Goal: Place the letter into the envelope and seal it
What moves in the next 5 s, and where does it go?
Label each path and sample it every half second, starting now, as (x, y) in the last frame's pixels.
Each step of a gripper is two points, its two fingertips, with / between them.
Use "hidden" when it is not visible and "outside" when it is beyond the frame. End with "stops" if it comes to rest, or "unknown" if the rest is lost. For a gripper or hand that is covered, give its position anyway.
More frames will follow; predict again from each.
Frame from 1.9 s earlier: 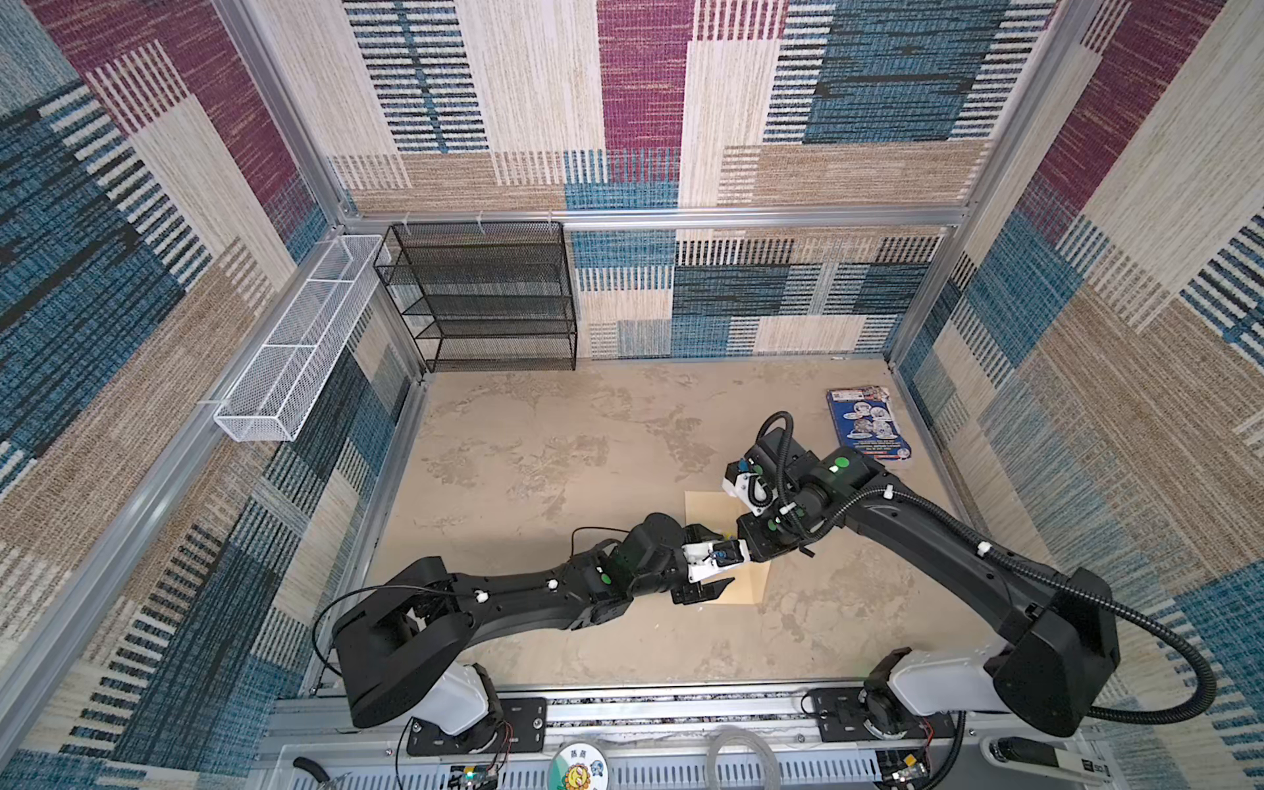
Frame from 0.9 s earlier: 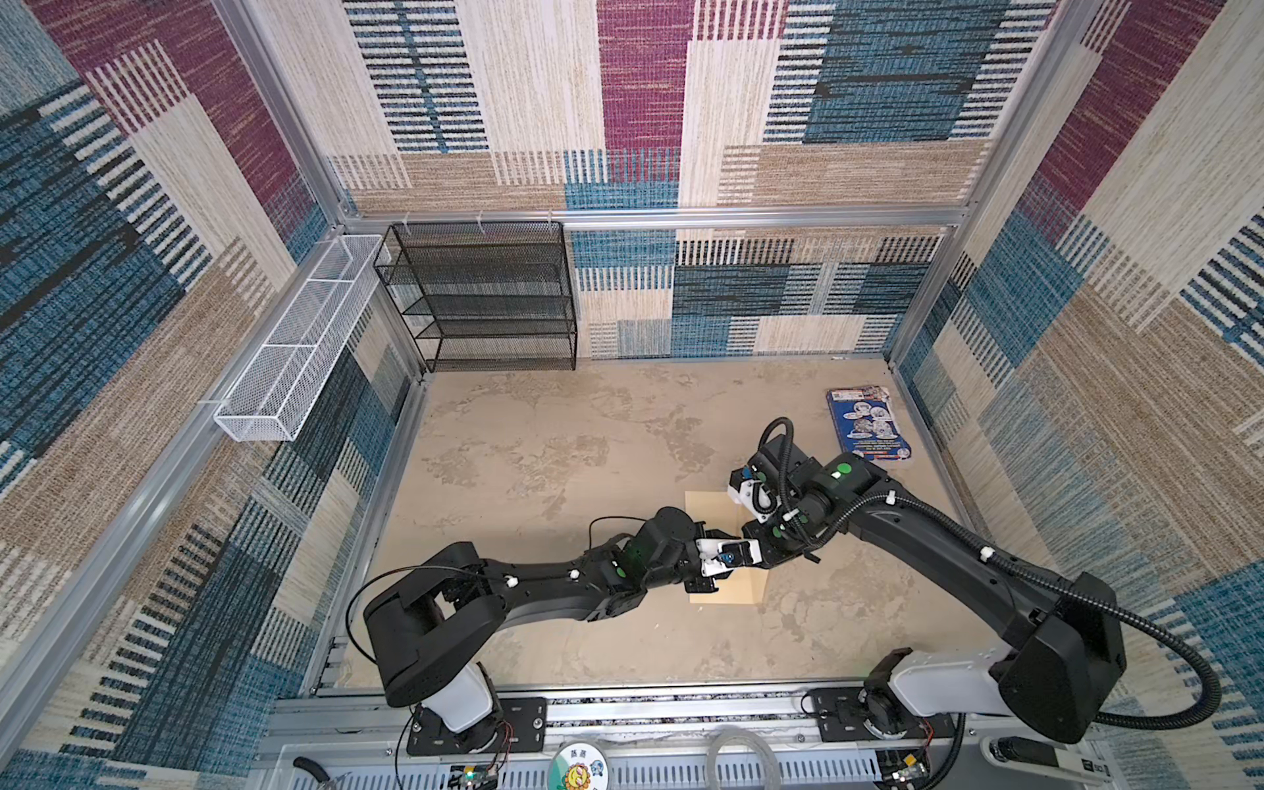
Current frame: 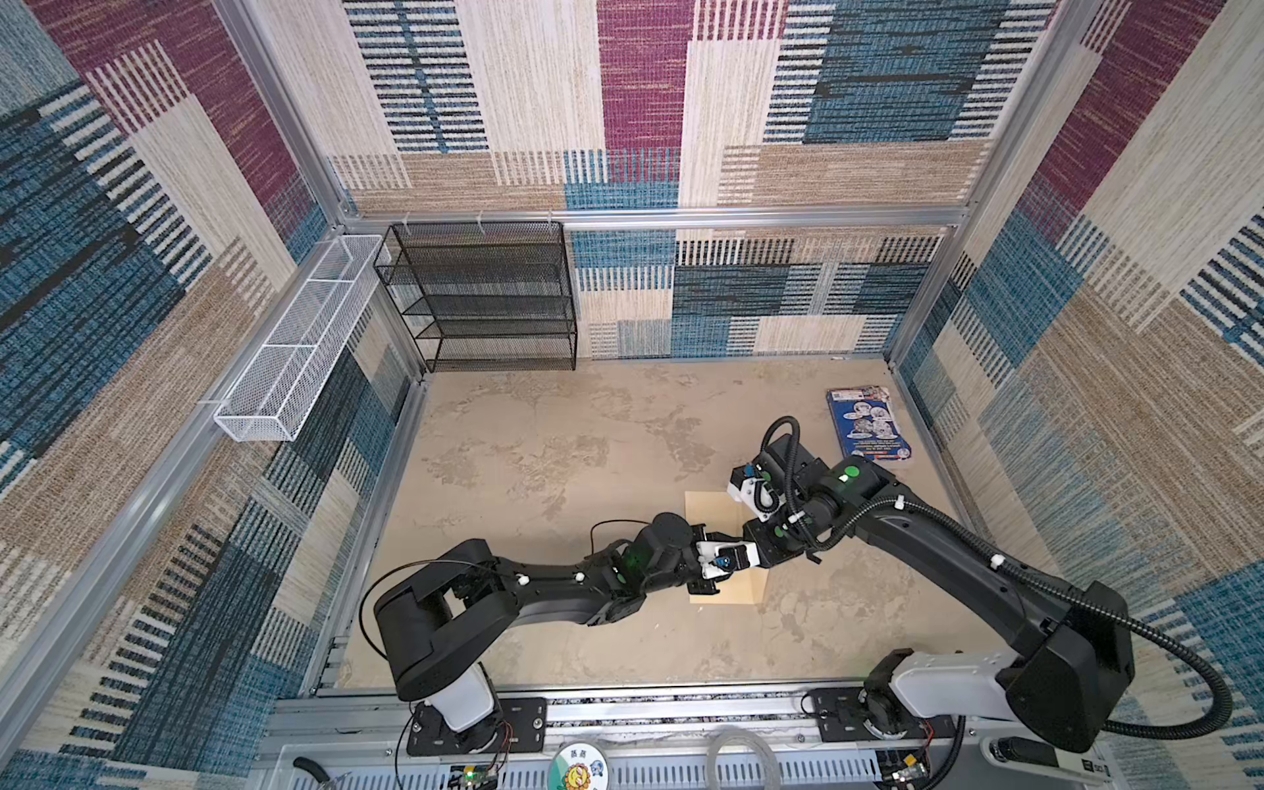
robot's left gripper: (739, 541)/(743, 556) (738, 535)/(742, 550) (736, 530)/(742, 545) (731, 533)/(739, 546) (735, 533)/(743, 546) (737, 537)/(745, 550) (696, 522)/(730, 563) (701, 552)/(714, 558) (702, 577)/(703, 577) stops
robot's right gripper: (740, 561)/(751, 556) (734, 556)/(752, 549) (732, 543)/(757, 538) (729, 535)/(747, 534) (729, 528)/(747, 529) (736, 532)/(745, 534) (746, 517)/(757, 518) (737, 522)/(748, 522) (734, 527)/(745, 526) (732, 525)/(743, 524) (725, 516)/(737, 514)

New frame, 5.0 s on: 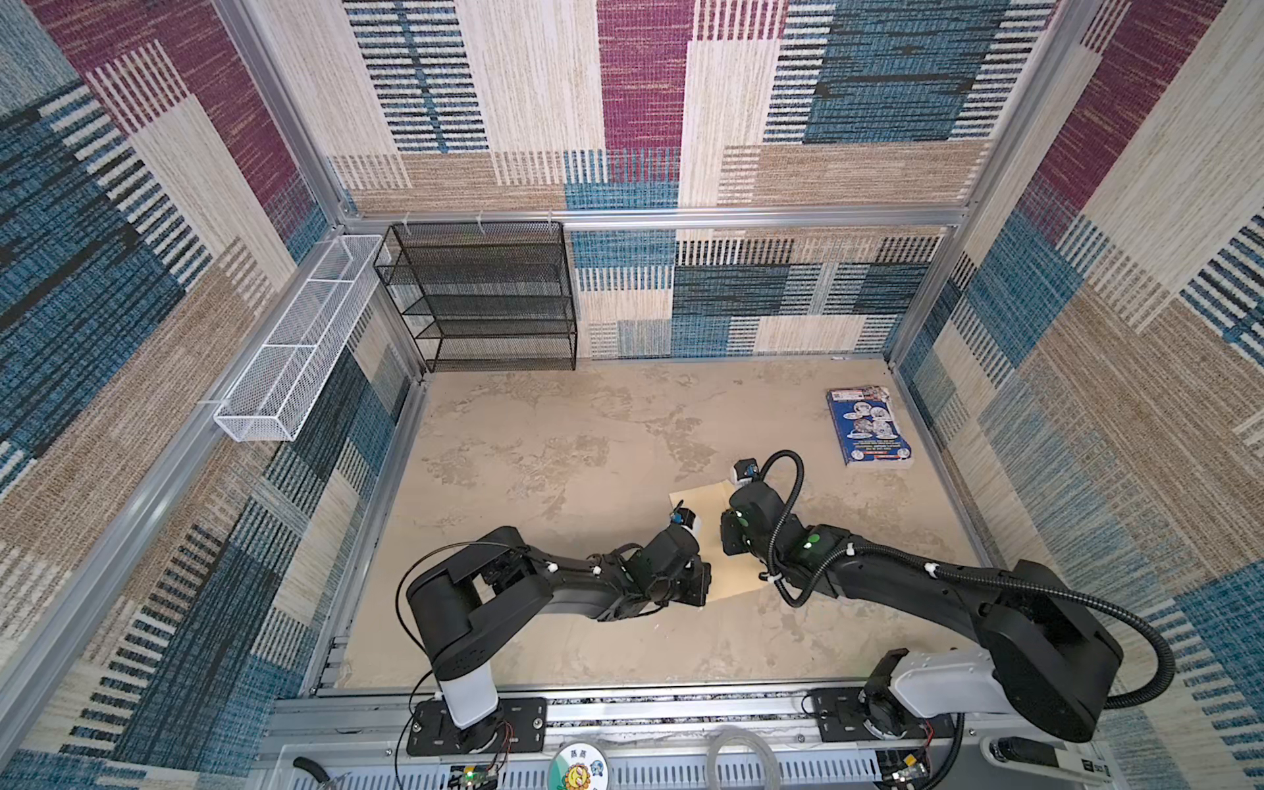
robot's left gripper: (709, 581)/(710, 582) (710, 578)/(711, 579) (707, 575)/(708, 575) (707, 575)/(708, 575) (707, 575)/(707, 575) (689, 551)/(719, 553) (691, 488)/(720, 489) (719, 452)/(741, 457) (730, 435)/(747, 440) (747, 435)/(755, 438) (750, 435)/(754, 437)
robot's right gripper: (725, 516)/(737, 514) (719, 511)/(731, 509) (719, 523)/(731, 520) (724, 514)/(736, 511) (720, 504)/(731, 502) (740, 477)/(752, 478) (762, 460)/(768, 464) stops

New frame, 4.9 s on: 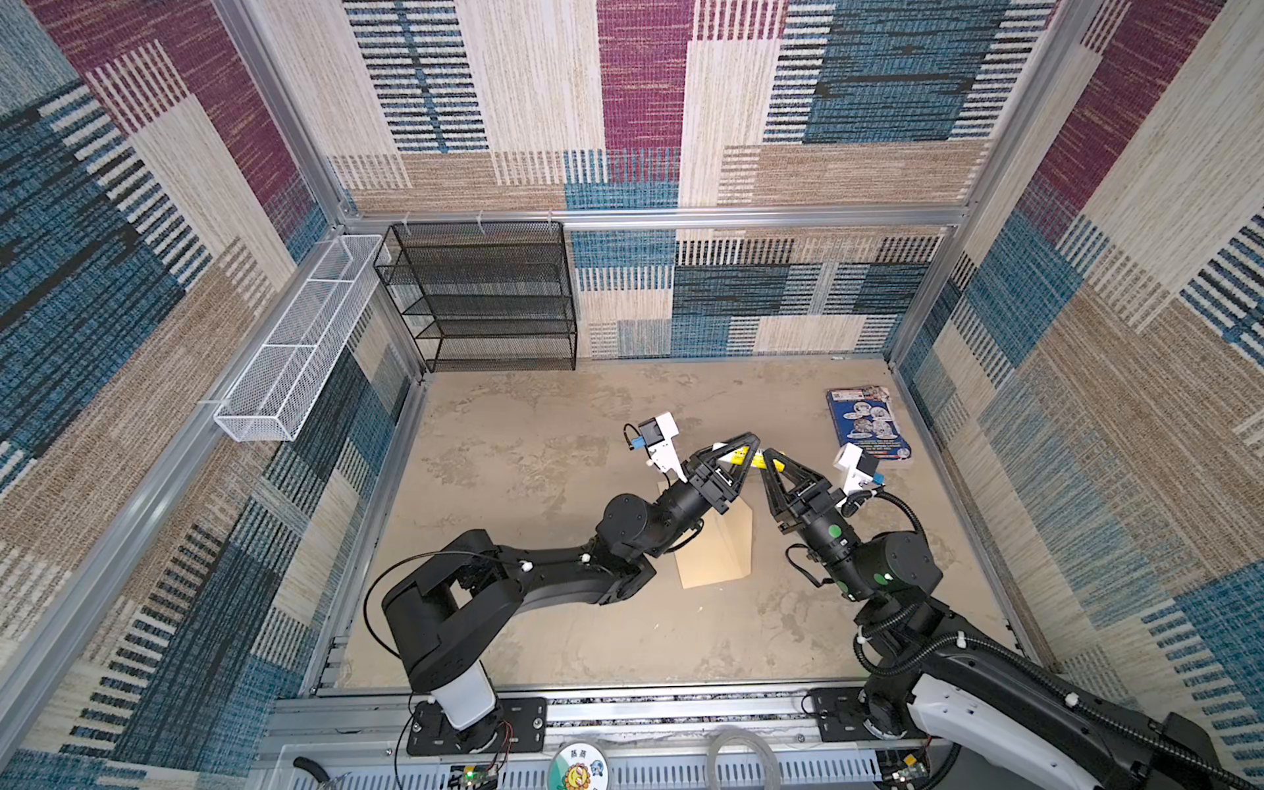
yellow glue stick: (752, 460) (734, 451) (713, 464) (703, 485) (701, 481) (698, 477) (698, 474) (695, 474) (687, 477) (680, 478) (674, 480)
robot's left gripper: (751, 435)/(755, 437) (727, 426)/(732, 427) (715, 449)/(725, 449) (711, 473)/(721, 474) (713, 475)/(722, 476) (694, 480)/(713, 481) (701, 471)/(709, 471) (702, 470)/(709, 470) (689, 475)/(695, 472) (684, 477)/(689, 475) (677, 474)/(681, 472)
robot's right gripper: (767, 452)/(762, 456) (784, 448)/(781, 458) (719, 488)/(746, 466) (701, 507)/(722, 480) (702, 503)/(708, 495) (698, 500)/(704, 491) (695, 496)/(702, 488) (699, 500)/(710, 485) (708, 515)/(730, 491) (698, 513)/(707, 499) (695, 508)/(694, 509)

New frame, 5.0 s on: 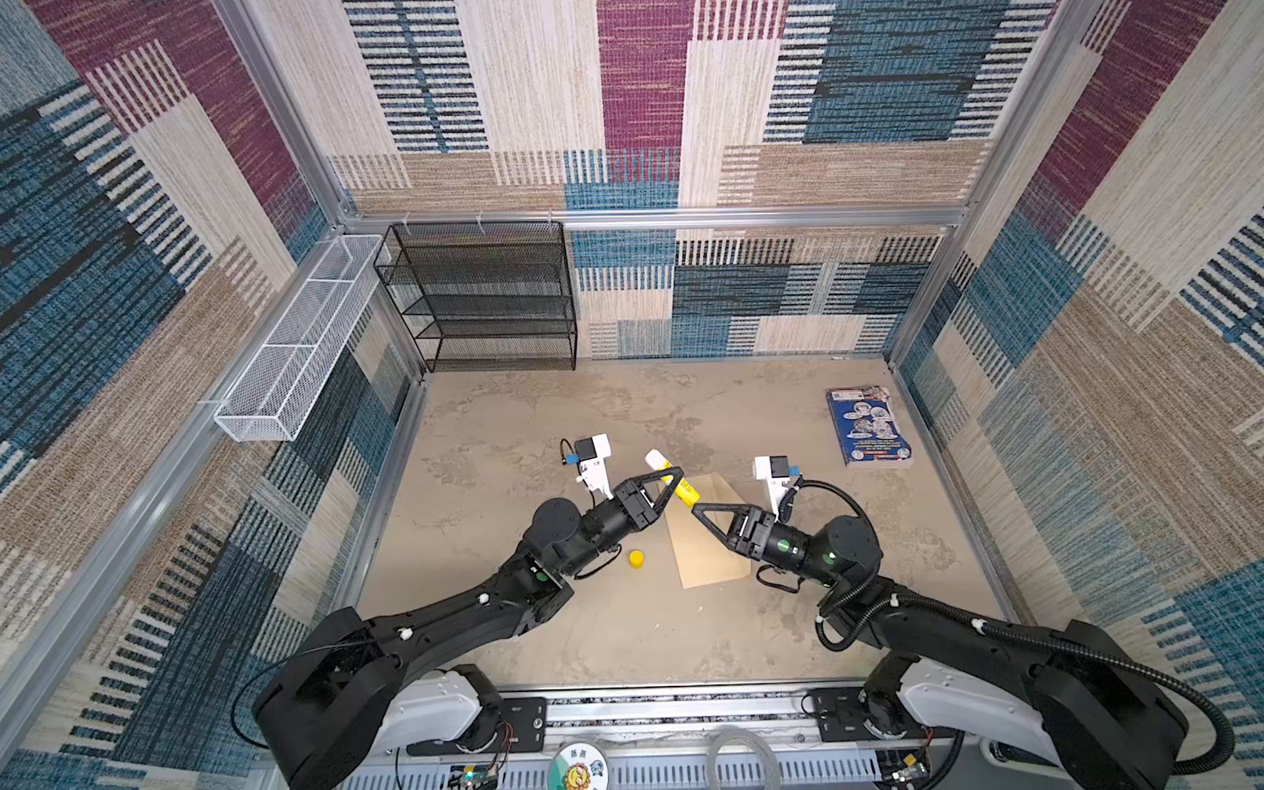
robot's right gripper: (695, 508)/(694, 509) (691, 500)/(689, 501) (698, 506)/(696, 509) (692, 495)/(691, 498) (694, 496)/(693, 498) (694, 497)/(698, 496) (676, 508)/(686, 504) (710, 501)/(734, 494) (704, 507)/(701, 516) (692, 510)/(687, 519) (689, 509)/(686, 516)

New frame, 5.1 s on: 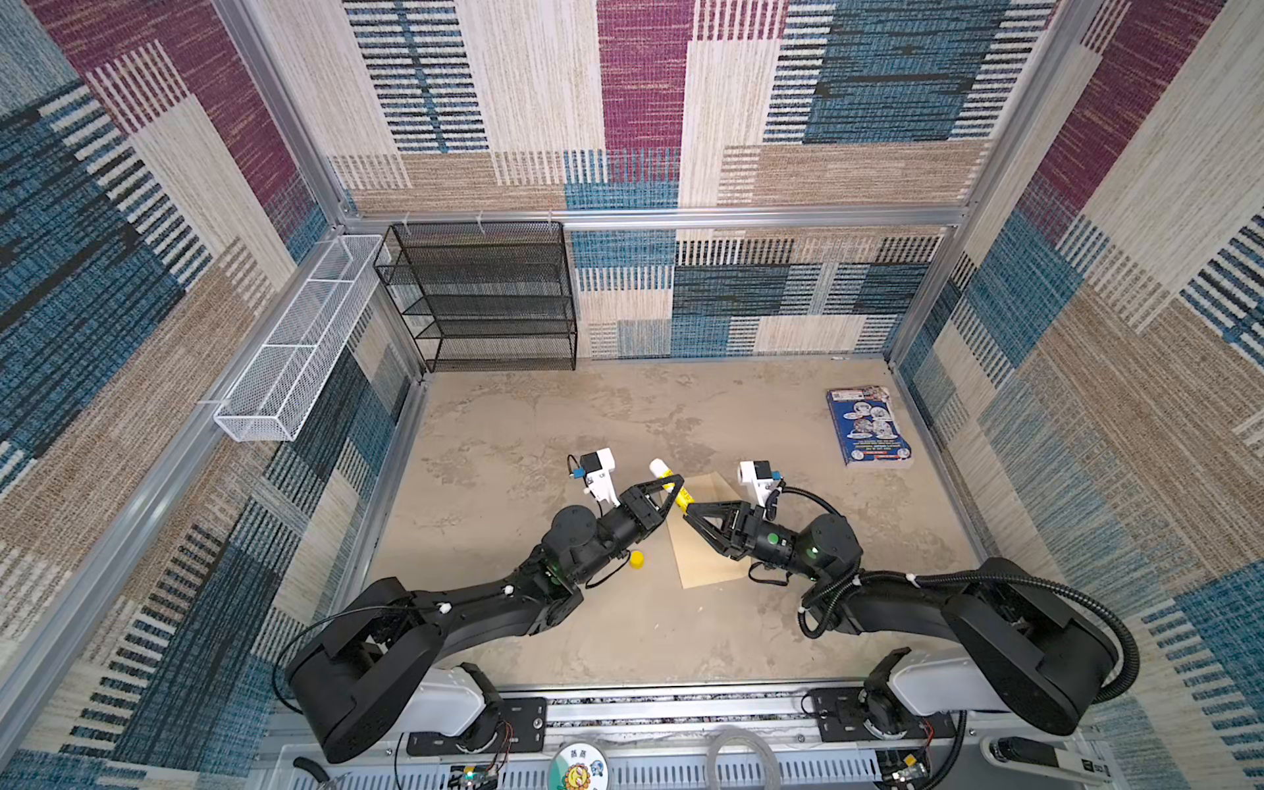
yellow glue stick: (673, 488) (673, 490) (671, 482) (666, 487) (668, 491) (657, 506) (655, 529) (668, 537) stops
robot's left gripper: (678, 484)/(681, 480) (678, 485)/(681, 481) (676, 482)/(680, 477) (670, 486)/(675, 480) (677, 492)/(682, 486) (656, 495)/(665, 494) (656, 529)/(667, 537) (667, 538)/(676, 549) (670, 541)/(680, 552) (657, 537)/(677, 559) (658, 542)/(673, 559)
robot's right gripper: (689, 508)/(685, 514) (689, 507)/(687, 511) (685, 502)/(689, 503) (672, 510)/(681, 508) (675, 518)/(702, 509) (723, 485)/(744, 481) (704, 517)/(712, 511) (679, 542)/(687, 533) (673, 532)/(678, 529) stops

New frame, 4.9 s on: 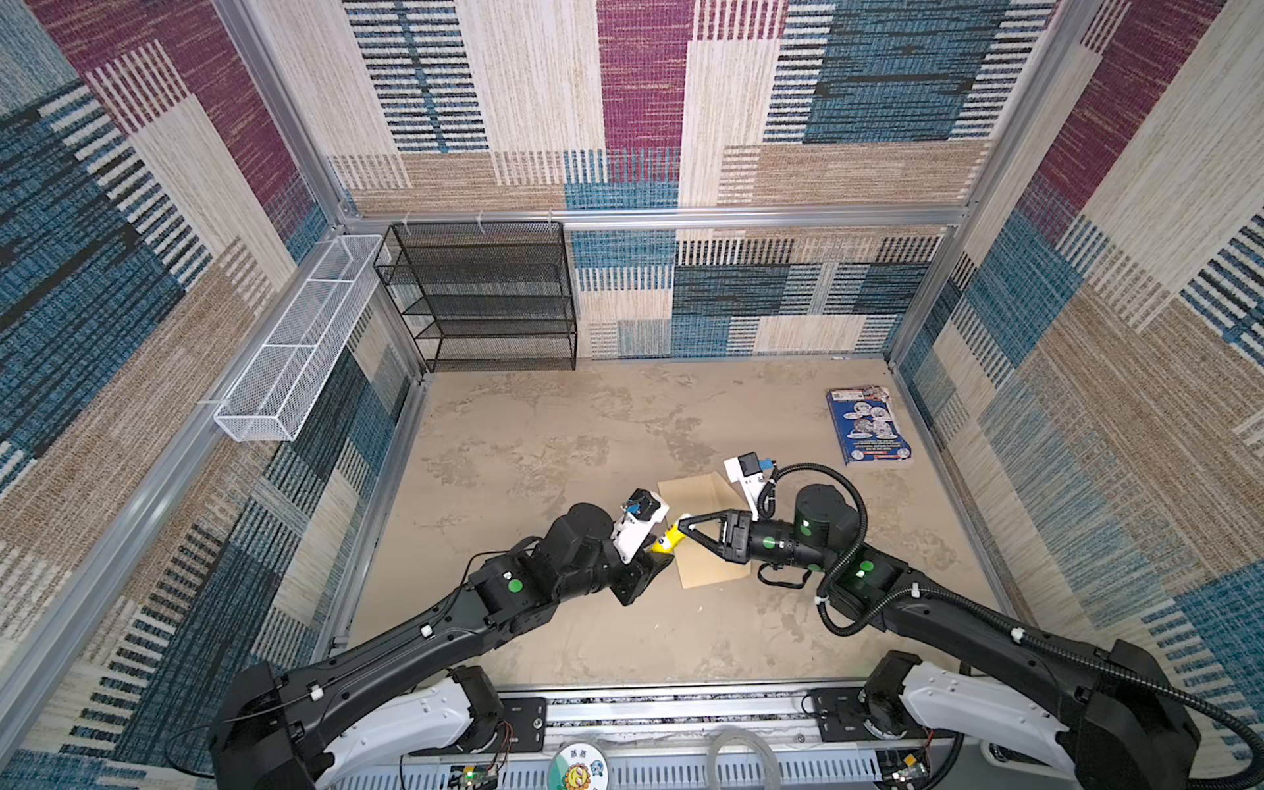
yellow glue stick: (670, 537) (671, 537) (620, 525) (572, 537) hidden hidden hidden (598, 583) (614, 581) stops
robot's left gripper: (655, 540)/(672, 559) (662, 547)/(671, 559) (611, 538)/(624, 547) (553, 556)/(567, 561) (555, 577)/(569, 579) (571, 586)/(585, 586) (574, 591)/(595, 590) (587, 575)/(613, 573) (638, 534)/(657, 533) (684, 519)/(686, 519) (682, 532)/(683, 532)
robot's right gripper: (680, 525)/(683, 525) (680, 527)/(686, 527) (682, 509)/(709, 513) (624, 552)/(650, 545) (642, 537)/(675, 530) (737, 509)/(774, 515) (737, 521)/(764, 529) (729, 517)/(748, 522) (732, 510)/(752, 515) (763, 522)/(768, 524) (733, 520)/(737, 522)

